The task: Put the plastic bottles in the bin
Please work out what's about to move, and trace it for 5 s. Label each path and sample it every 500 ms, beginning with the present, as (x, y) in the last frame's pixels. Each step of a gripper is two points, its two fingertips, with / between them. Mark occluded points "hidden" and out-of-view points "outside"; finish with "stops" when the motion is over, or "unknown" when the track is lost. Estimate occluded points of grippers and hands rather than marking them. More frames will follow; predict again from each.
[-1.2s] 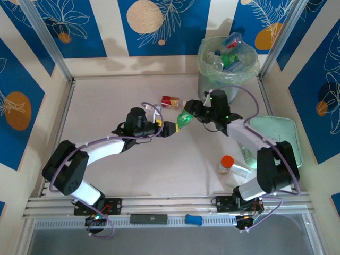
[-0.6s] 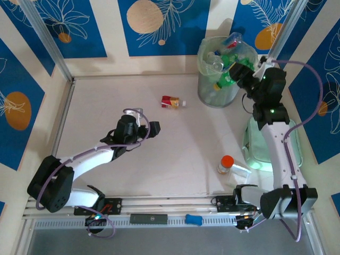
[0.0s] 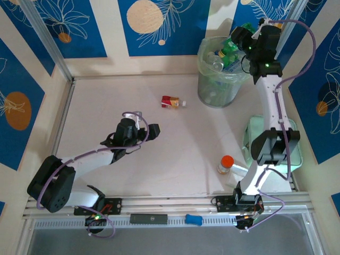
green plastic bottle with yellow cap: (235, 40) (230, 50) (231, 54) (225, 52) (225, 49) stops
red-labelled bottle with white cap: (173, 103) (173, 103) (173, 103) (173, 103) (173, 103) (173, 103) (173, 103) (173, 103) (172, 106) (169, 110) (167, 103)
robot's left gripper: (142, 128)/(157, 126) (143, 129)/(158, 127) (143, 129)/(158, 127) (143, 129)/(158, 127) (139, 128)/(154, 125) (122, 123)/(137, 117) (118, 124)/(134, 118) (117, 126)/(132, 120) (119, 127)/(134, 121) stops
robot's right gripper: (238, 31)/(246, 37) (231, 39)/(239, 46) (235, 44)/(245, 53) (236, 46)/(249, 57) (217, 50)/(233, 56) (174, 86)/(189, 84) (160, 99)/(174, 93) (160, 101)/(174, 94) (162, 111)/(175, 103) (164, 115)/(173, 109) (163, 109)/(170, 105)

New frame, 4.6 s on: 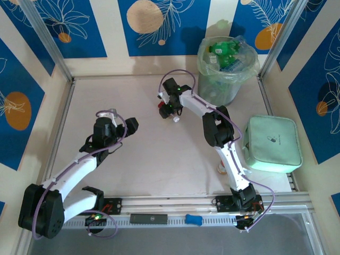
red-labelled bottle with white cap: (168, 110) (166, 101) (200, 67) (228, 54) (224, 50) (216, 51) stops
robot's left gripper: (120, 126)/(134, 120) (121, 126)/(136, 120) (130, 125)/(143, 120) (140, 128)/(153, 123) (141, 127)/(155, 123) (141, 128)/(155, 124) (141, 128)/(154, 124) (135, 124)/(150, 121) (115, 119)/(132, 114) (96, 124)/(115, 120) (94, 125)/(113, 124)
robot's right gripper: (165, 115)/(173, 110) (162, 105)/(170, 101) (192, 68)/(200, 68) (225, 53)/(234, 58) (220, 38)/(231, 39) (208, 52)/(219, 48) (209, 56)/(224, 49) (210, 53)/(227, 48) (205, 91)/(224, 88) (211, 127)/(229, 126) (221, 117)/(239, 119)

